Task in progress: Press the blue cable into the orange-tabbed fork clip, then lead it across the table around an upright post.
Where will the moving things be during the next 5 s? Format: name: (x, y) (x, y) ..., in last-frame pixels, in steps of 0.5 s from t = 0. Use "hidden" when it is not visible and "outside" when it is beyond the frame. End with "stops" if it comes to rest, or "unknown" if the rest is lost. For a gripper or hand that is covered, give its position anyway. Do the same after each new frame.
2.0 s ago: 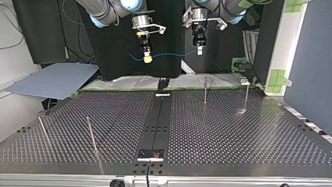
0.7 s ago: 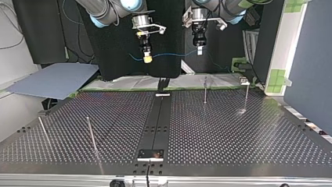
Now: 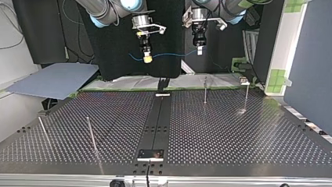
robot's right gripper: (148, 59) (148, 59) (148, 59) (148, 59) (148, 59) (148, 59) (148, 59) (150, 55) (150, 53) (150, 53) (143, 61)

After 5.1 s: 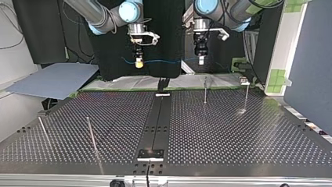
blue cable: (180, 61) (180, 64) (181, 68) (183, 69) (185, 70) (187, 70) (188, 71) (188, 73) (188, 75) stops
robot's left gripper: (202, 64) (210, 70) (212, 71) (213, 69) (211, 69) (210, 70) (210, 72) (212, 76) (214, 77) (215, 81) (217, 81)
robot's right gripper: (140, 64) (139, 69) (142, 71) (147, 71) (150, 73) (152, 73) (153, 73) (154, 76) (153, 78) stops

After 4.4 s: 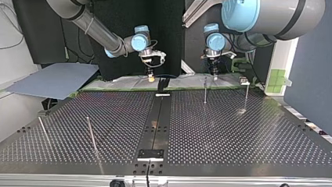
blue cable: (188, 76) (188, 76) (188, 77) (188, 78) (187, 81) (187, 83) (187, 83) (193, 82) (196, 82) stops
robot's left gripper: (216, 80) (216, 81) (217, 83) (219, 87) (221, 91) (223, 92) (220, 86) (214, 75) (214, 74) (211, 74) (211, 73)
robot's right gripper: (152, 78) (151, 78) (151, 79) (149, 81) (146, 86) (143, 88) stops

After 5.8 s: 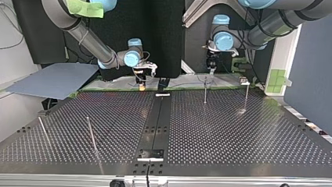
robot's left gripper: (211, 71) (205, 69) (196, 74) (190, 77) (191, 79) (192, 86) (195, 89) (196, 87) (195, 91) stops

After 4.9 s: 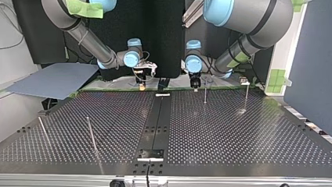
blue cable: (196, 84) (196, 84) (192, 86) (186, 91) (179, 98) (176, 107) (174, 115) (173, 123) (172, 131) (169, 139) (163, 142)
robot's left gripper: (196, 91) (196, 91) (193, 92) (188, 95) (186, 102) (188, 111) (187, 118) (188, 123) (187, 131) (185, 139) (182, 142)
robot's right gripper: (143, 86) (143, 86) (140, 89) (136, 97) (132, 106) (127, 116) (126, 120) (125, 125) (118, 131) (106, 136) (92, 138)

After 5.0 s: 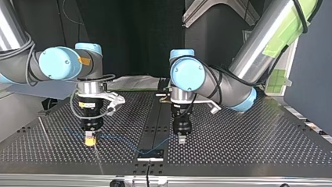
blue cable: (163, 142) (156, 141) (145, 142) (135, 146) (126, 145) (123, 142) (123, 137) (126, 131) (130, 125) (134, 121) (135, 120)
robot's left gripper: (182, 142) (173, 142) (155, 147) (143, 153) (129, 155) (129, 150) (127, 144) (126, 134) (128, 135) (130, 126) (130, 126)
robot's right gripper: (92, 138) (83, 141) (72, 143) (61, 144) (41, 143) (39, 141) (40, 136) (50, 131) (62, 122) (69, 116) (77, 108)

